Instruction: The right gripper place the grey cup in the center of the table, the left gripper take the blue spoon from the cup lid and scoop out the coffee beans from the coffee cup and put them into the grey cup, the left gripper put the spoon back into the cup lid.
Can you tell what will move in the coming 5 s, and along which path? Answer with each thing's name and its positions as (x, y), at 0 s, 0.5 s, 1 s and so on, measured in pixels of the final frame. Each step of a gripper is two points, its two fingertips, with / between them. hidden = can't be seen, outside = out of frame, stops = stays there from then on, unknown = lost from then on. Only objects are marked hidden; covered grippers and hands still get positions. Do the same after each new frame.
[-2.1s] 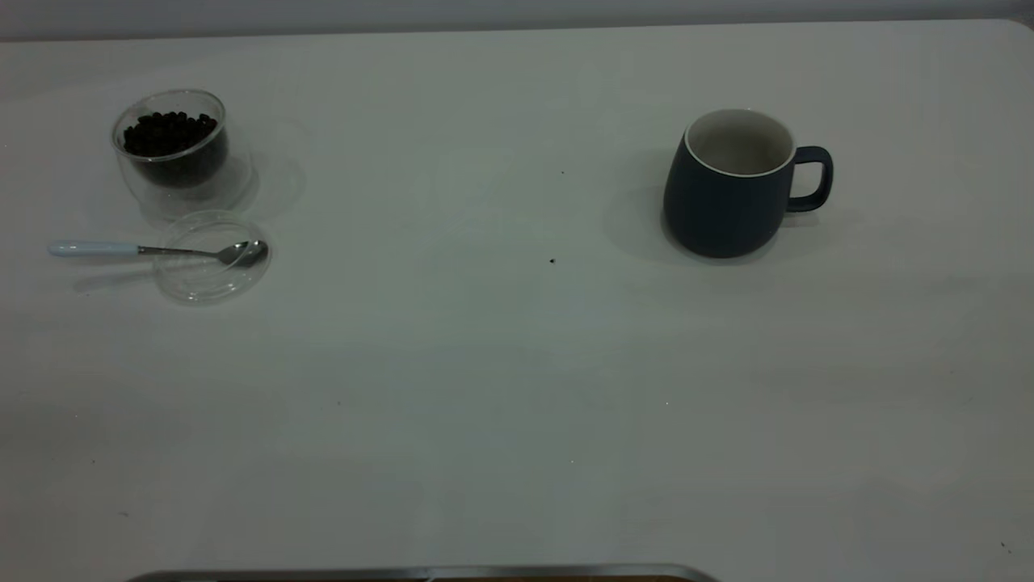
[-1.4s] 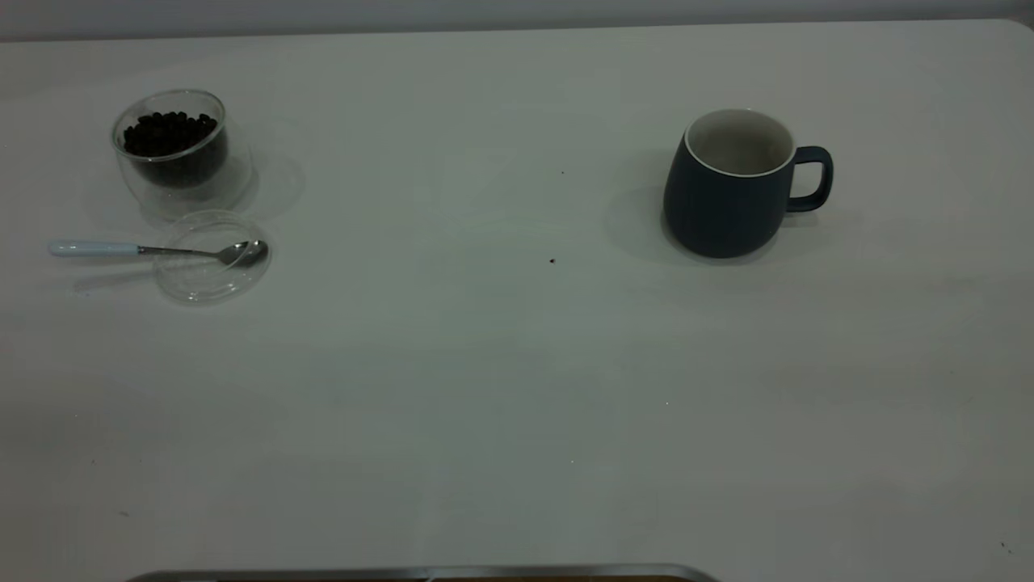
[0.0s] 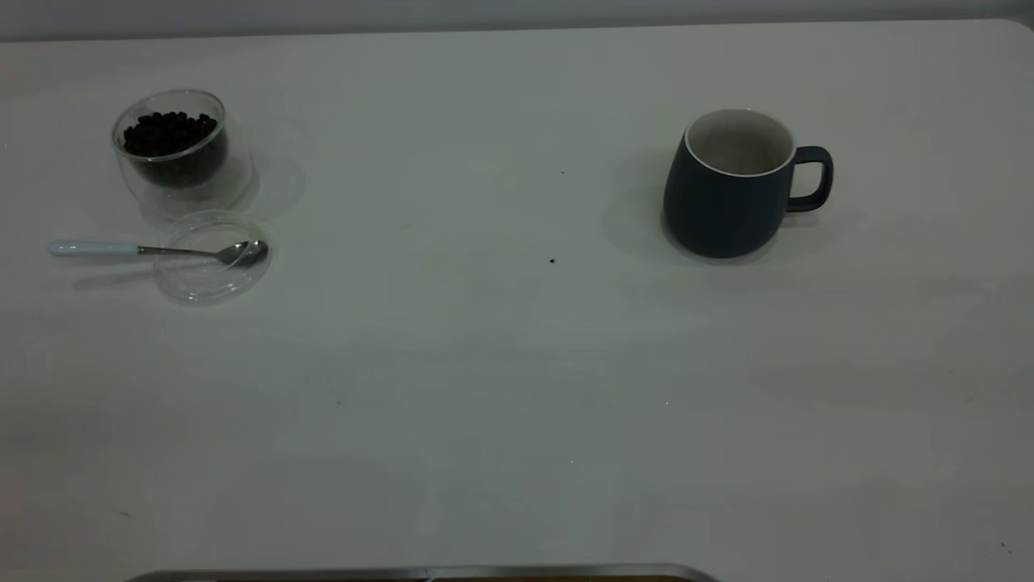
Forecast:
dark grey mug: (735, 183) (735, 183) (735, 183) (735, 183) (734, 182) (727, 179) (727, 179) (686, 177) (599, 177) (514, 178) (501, 179)
robot's right gripper: outside outside outside (904, 113)/(922, 51) (804, 157)/(803, 103) (792, 180)/(793, 132) (805, 203)/(807, 156) (761, 204)/(762, 158) (645, 204)/(650, 158) (567, 204)/(574, 159) (561, 163)/(572, 120)

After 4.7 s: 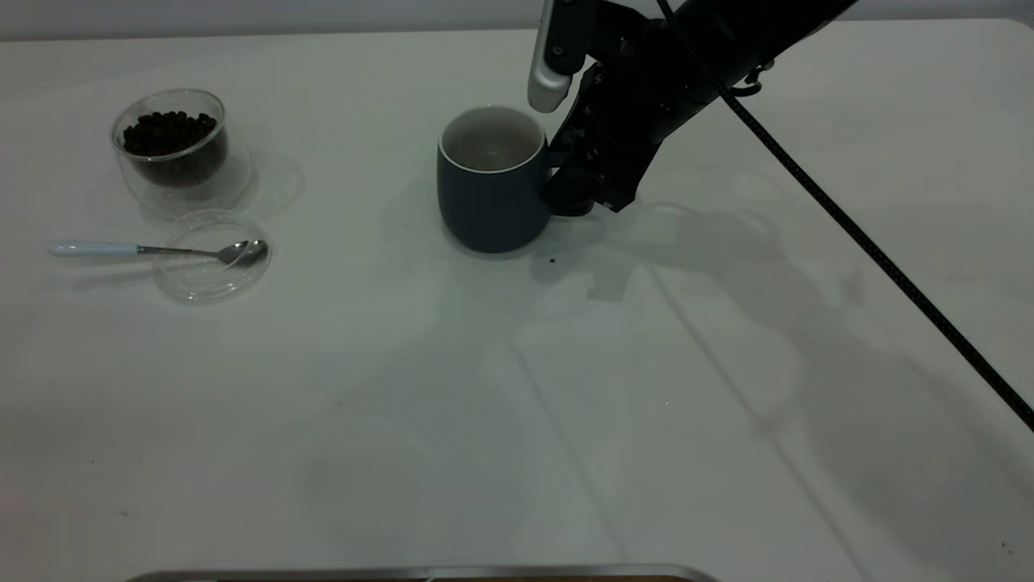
robot's right gripper: (555, 198)/(564, 154) (574, 153)/(582, 111) outside outside outside outside outside outside stops

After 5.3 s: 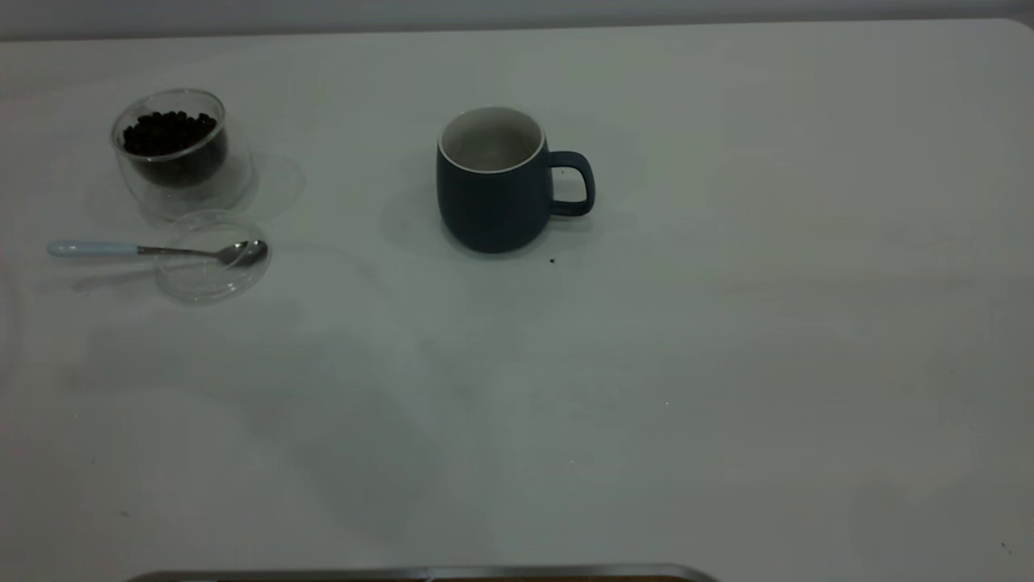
blue-handled spoon: (160, 251) (160, 251) (160, 251) (160, 251) (160, 251) (160, 251) (161, 251) (162, 251) (166, 248) (173, 240) (179, 233)
clear cup lid: (212, 257) (212, 257) (212, 257) (212, 257) (212, 257) (212, 257) (213, 256) (214, 256) (218, 254) (225, 250) (233, 246)
robot's left gripper: outside outside outside outside outside/(37, 228) (49, 248)/(86, 231) (67, 274)/(103, 255) (71, 262)/(106, 245) (78, 252)/(111, 235) (83, 261)/(114, 244) (101, 250)/(111, 243)

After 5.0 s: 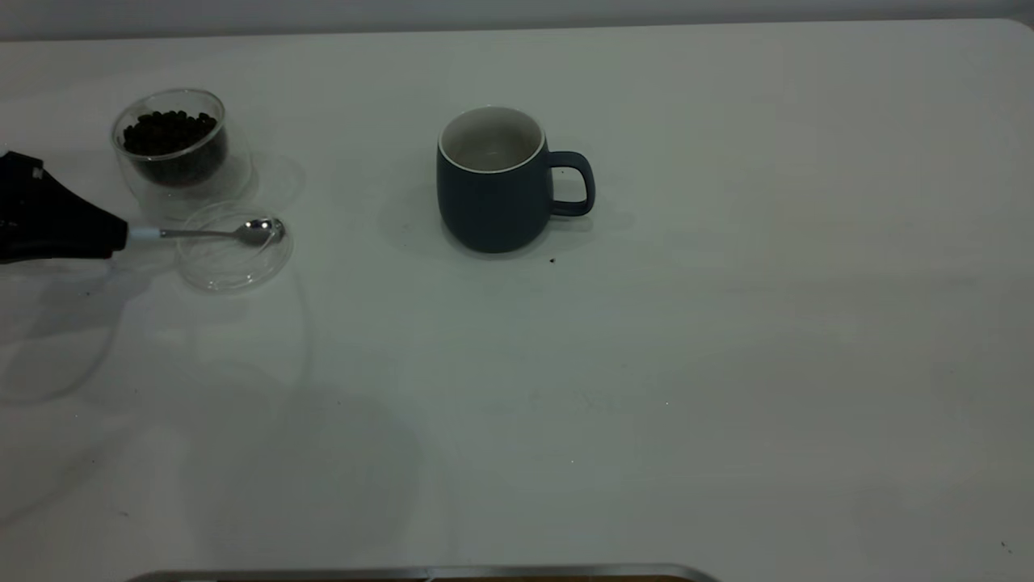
blue-handled spoon: (179, 233) (165, 210) (158, 171) (94, 51) (36, 60) (63, 104) (100, 124) (113, 140) (111, 138) (98, 130) (86, 123)
robot's left gripper: (101, 250)/(111, 243) (90, 214)/(95, 209) (64, 170)/(67, 164) (6, 21)/(8, 14) outside outside (20, 122)/(25, 115) (49, 152)/(53, 143) (34, 147)/(37, 138) outside outside

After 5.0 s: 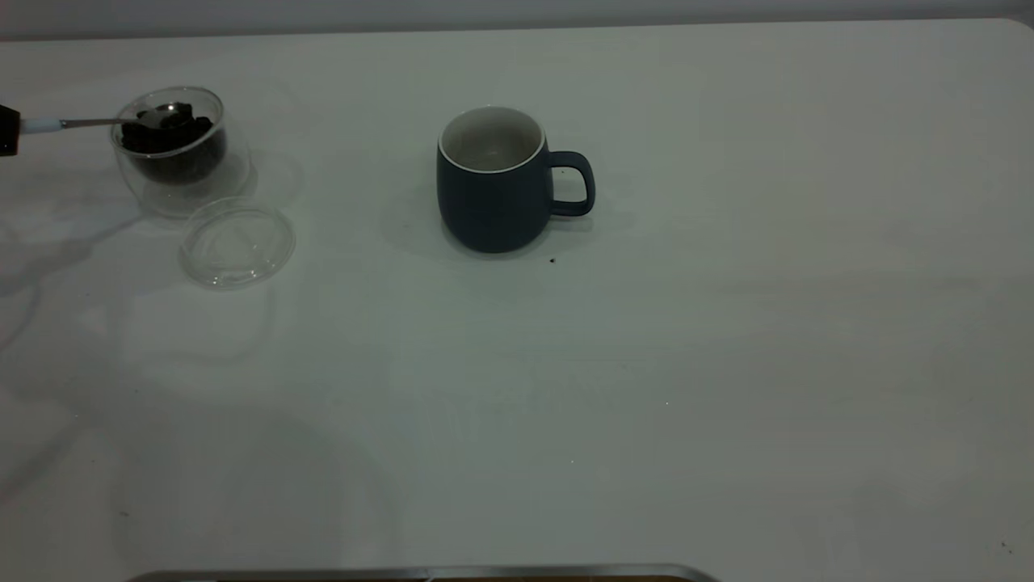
blue-handled spoon: (86, 123) (87, 111) (106, 101) (164, 101) (245, 101) (326, 93) (385, 94) (410, 106) stops
robot's left gripper: outside outside (0, 120)/outside (89, 115)/(89, 104) (169, 114)/(170, 103) (255, 107)/(256, 96) (315, 101)/(316, 90) (340, 114)/(343, 106) stops

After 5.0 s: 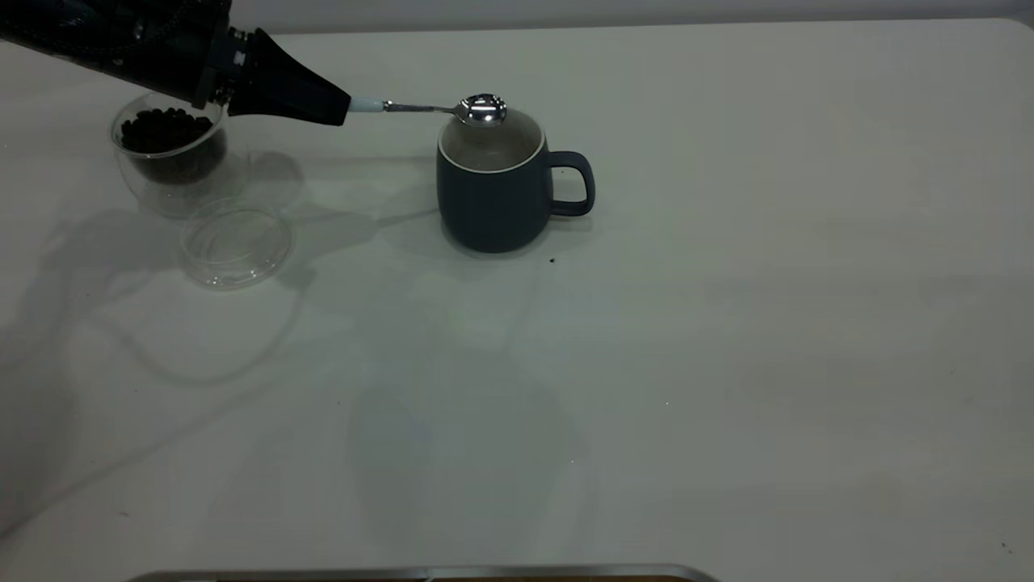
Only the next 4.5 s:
blue-handled spoon: (402, 107) (397, 113) hidden hidden (150, 111) (150, 213) (166, 236) (183, 235) (188, 242) (191, 246)
robot's left gripper: (339, 111)/(342, 110) (336, 114)/(339, 116) (305, 13)/(307, 10) outside (66, 121)/(67, 112) (40, 219)/(44, 210) (92, 241)/(96, 231) (116, 255)/(119, 244) (108, 278)/(124, 230) (80, 262)/(94, 212)

